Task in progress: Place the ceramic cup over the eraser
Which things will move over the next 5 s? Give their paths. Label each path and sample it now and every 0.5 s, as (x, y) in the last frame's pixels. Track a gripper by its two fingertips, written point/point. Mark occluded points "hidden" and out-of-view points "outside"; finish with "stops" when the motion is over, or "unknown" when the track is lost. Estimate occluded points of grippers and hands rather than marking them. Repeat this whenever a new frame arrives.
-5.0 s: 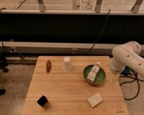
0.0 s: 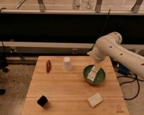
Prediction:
robot's right gripper: (95, 70)/(87, 56) (92, 69)/(84, 55) (91, 68)/(82, 54) (88, 67)/(79, 53) (85, 65)/(76, 52) (82, 64)/(73, 51) (79, 63)/(70, 51) (77, 63)/(68, 51) (75, 63)/(66, 52) (74, 64)/(65, 53) (73, 64)/(64, 54)

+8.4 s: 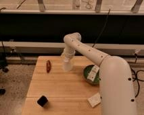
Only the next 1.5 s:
robot's right gripper: (71, 68)/(61, 59) (70, 68)/(61, 60) (68, 67)/(62, 63) (66, 65)/(65, 65)

